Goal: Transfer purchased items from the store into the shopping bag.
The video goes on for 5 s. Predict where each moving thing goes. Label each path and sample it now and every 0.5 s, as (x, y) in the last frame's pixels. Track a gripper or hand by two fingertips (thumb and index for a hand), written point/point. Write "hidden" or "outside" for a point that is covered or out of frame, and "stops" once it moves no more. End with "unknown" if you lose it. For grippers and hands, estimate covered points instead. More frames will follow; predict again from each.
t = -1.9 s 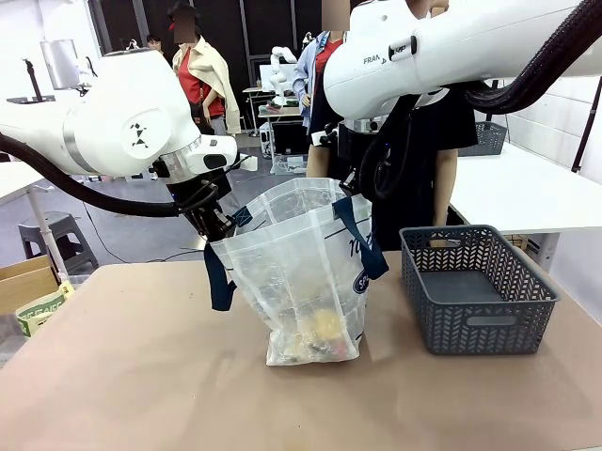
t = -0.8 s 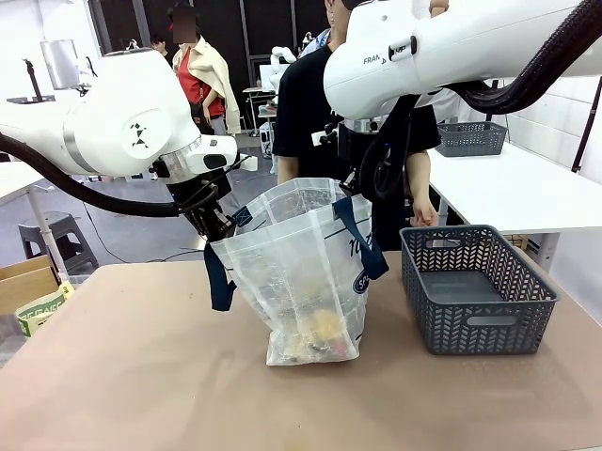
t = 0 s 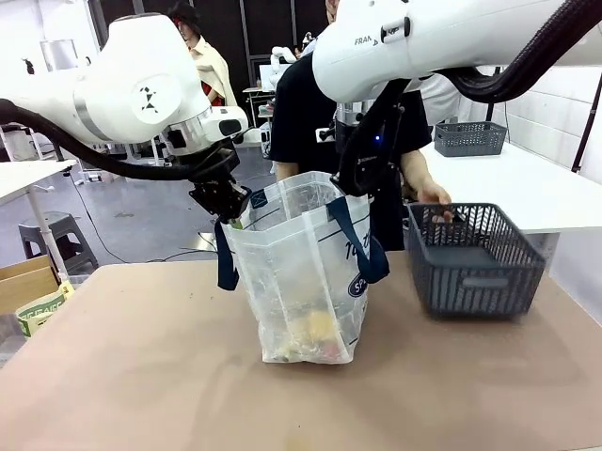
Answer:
dark gray plastic basket: (473, 261) (515, 180) (521, 179) (527, 178) (531, 178) stops
dark gray plastic basket: (469, 139) (469, 139) (469, 139) (469, 139) (469, 139) (469, 139) (469, 139) (469, 139) (469, 139) (468, 144) (482, 155)
hand on the left: (295, 237)/(290, 250) (319, 235)/(314, 249) (341, 245)/(336, 259) (363, 255)/(359, 269) (382, 263)/(377, 278) (387, 264)/(382, 278) (401, 260)/(397, 275) (400, 259)/(395, 274) (396, 258)/(390, 273) (393, 258)/(387, 272) (390, 258)/(384, 272)
hand on the right: (442, 198)/(449, 219) (458, 151)/(455, 167) (452, 162)/(448, 176) (446, 172)/(440, 184) (441, 180)/(435, 191) outside outside (429, 136)/(436, 142) (446, 132)/(448, 140) (451, 136)/(451, 144) (464, 145)/(463, 154)
robot's left gripper: (237, 232)/(237, 232) (240, 231)/(239, 231) (256, 229)/(255, 229) (264, 229)/(264, 229) (272, 226)/(272, 226) (280, 222)/(280, 222) (283, 224)/(282, 224) (294, 223)/(293, 223) (295, 224)/(292, 224) (310, 218)/(289, 219) (323, 206)/(287, 214)
robot's right gripper: (362, 217)/(362, 217) (360, 218)/(360, 218) (344, 217)/(344, 217) (337, 219)/(336, 219) (331, 218)/(330, 218) (318, 207)/(317, 207) (315, 213)/(314, 212) (310, 215)/(310, 214) stops

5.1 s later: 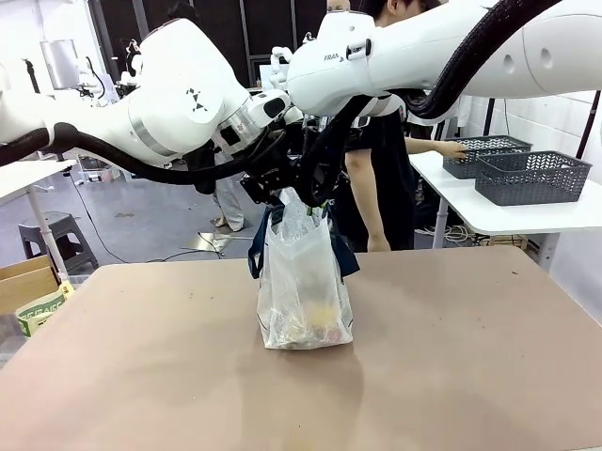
translucent shopping bag with blue handles: (304, 267) (304, 268) (304, 270) (304, 272) (304, 274) (303, 278) (303, 279) (303, 278) (303, 278) (304, 275) (305, 272)
hand on the left: (389, 258)/(384, 272) (386, 258)/(380, 272) (383, 258)/(376, 272) (384, 260)/(377, 273) (385, 261)/(378, 274) (356, 245)/(351, 257) (331, 221)/(331, 232) (329, 218)/(329, 230) (329, 219)/(330, 231) (331, 220)/(332, 232) (333, 223)/(334, 235)
hand on the right: (467, 148)/(466, 156) outside outside outside outside outside (332, 205)/(326, 214) (331, 208)/(326, 219) (331, 209)/(326, 220) (333, 210)/(328, 221) outside
robot's left gripper: (324, 206)/(288, 213) (327, 214)/(290, 221) (330, 209)/(293, 216) (333, 205)/(297, 216) (331, 219)/(295, 227) (319, 233)/(288, 234) (310, 232)/(296, 233) (300, 232)/(298, 232) stops
robot's right gripper: (310, 215)/(309, 215) (309, 216)/(309, 216) (307, 216)/(306, 216) (304, 217)/(303, 217) (307, 216)/(306, 216) (305, 216)/(305, 216) (305, 216)/(304, 216) (303, 215)/(302, 215) (303, 216)/(302, 216) (315, 213)/(298, 209) (348, 213)/(313, 200)

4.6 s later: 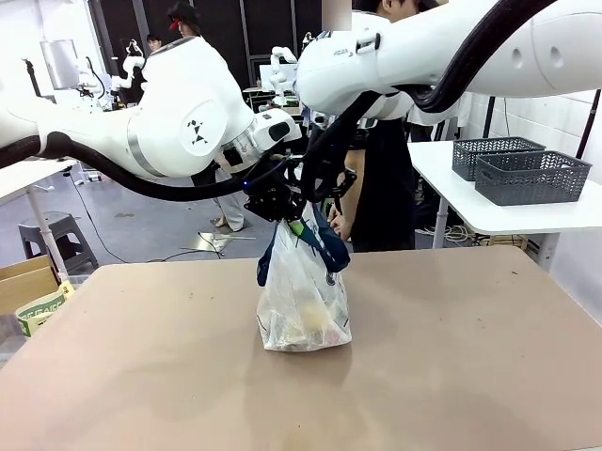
translucent shopping bag with blue handles: (304, 274) (306, 272) (307, 271) (307, 271) (308, 271) (308, 271) (302, 268) (261, 253) (212, 234) (180, 227) (184, 235)
robot's left gripper: (300, 233)/(298, 233) (301, 233)/(299, 233) (301, 232)/(299, 233) (301, 232)/(299, 233) (301, 232)/(299, 233) (301, 232)/(299, 233) (298, 232)/(297, 232) (252, 202)/(251, 202) (202, 183)/(201, 183) (166, 180)/(165, 180) (173, 187)/(172, 187)
robot's right gripper: (320, 212)/(299, 206) (355, 212)/(318, 199) (388, 183)/(353, 163) (411, 191)/(381, 183) (419, 190)/(392, 192) (417, 191)/(390, 190) (408, 187)/(385, 188) (389, 188)/(375, 190) (381, 191)/(370, 196) stops

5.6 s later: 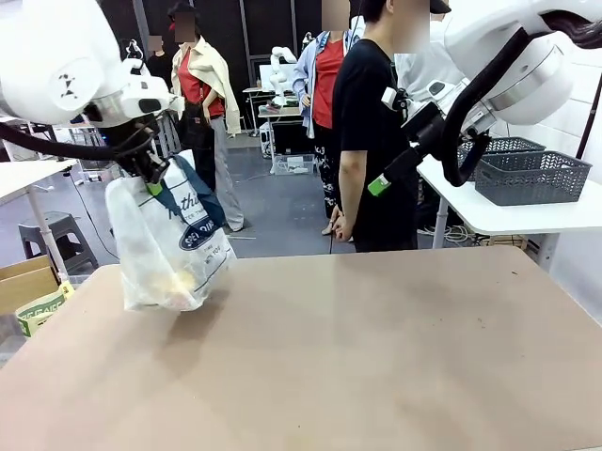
translucent shopping bag with blue handles: (169, 236) (128, 251) (94, 265) (91, 267) (88, 270) stops
robot's left gripper: (156, 192)/(155, 192) (106, 203)/(105, 203) (71, 228)/(70, 227) (58, 236)/(57, 236) (58, 236)/(57, 235) (62, 237)/(54, 234) (67, 228)/(42, 219) (70, 223)/(32, 210) (72, 218)/(35, 204) (101, 198)/(69, 183) (156, 193)/(146, 175)

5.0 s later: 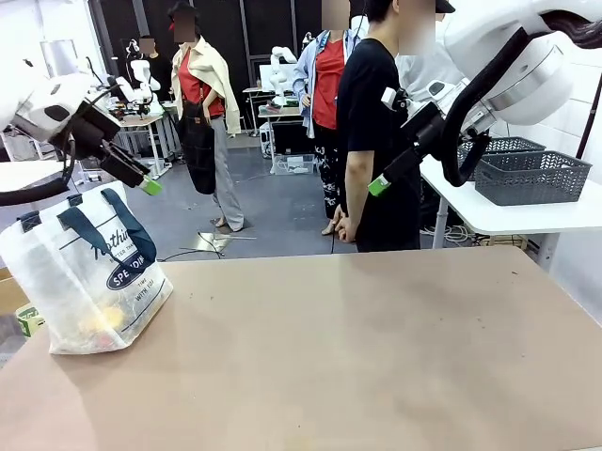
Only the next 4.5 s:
robot's left gripper: (156, 193)/(146, 175) (179, 193)/(182, 174) (184, 193)/(189, 176) stops

